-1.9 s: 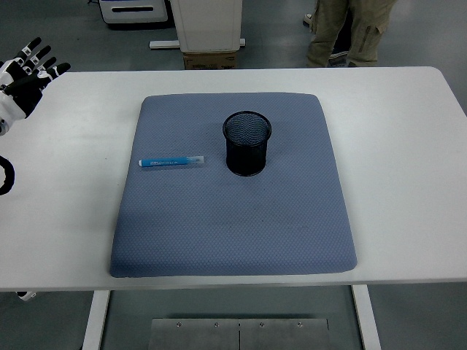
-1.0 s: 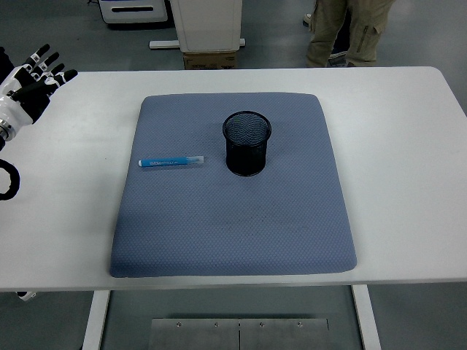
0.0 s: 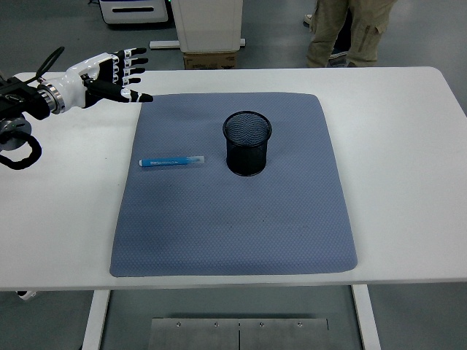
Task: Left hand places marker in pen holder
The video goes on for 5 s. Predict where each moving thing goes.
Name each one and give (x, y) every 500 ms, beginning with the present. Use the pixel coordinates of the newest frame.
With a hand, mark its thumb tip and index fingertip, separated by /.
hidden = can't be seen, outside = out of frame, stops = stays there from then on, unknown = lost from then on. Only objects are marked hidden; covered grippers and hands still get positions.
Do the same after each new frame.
black and white robot hand: (152, 98)/(145, 50) (164, 145)/(180, 93) (171, 153)/(193, 103) (154, 171)/(182, 126) (149, 175)/(184, 134) (152, 179)/(191, 143) (156, 185)/(196, 152) (164, 184)/(197, 160) (169, 179)/(194, 164) (173, 175)/(193, 166) (176, 175)/(194, 168)

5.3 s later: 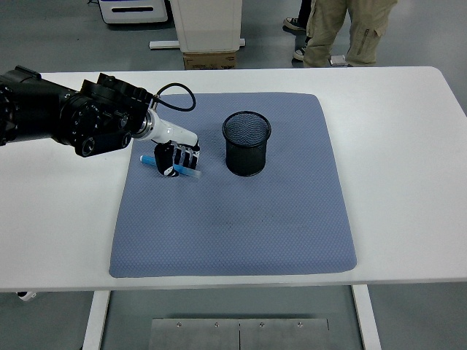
blue marker: (171, 166) (170, 167) (170, 162) (170, 155) (170, 131) (195, 115) (231, 112) (258, 117) (263, 125) (243, 145) (246, 144)
black and white robot hand: (176, 175)/(193, 168) (174, 174)/(190, 171) (175, 169)/(189, 166) (176, 161)/(190, 158) (176, 139)/(191, 135) (201, 120)/(215, 117) (235, 116)/(252, 111) (259, 119)/(279, 111) (270, 123)/(294, 101) (257, 126)/(288, 71) (223, 101)/(236, 39)

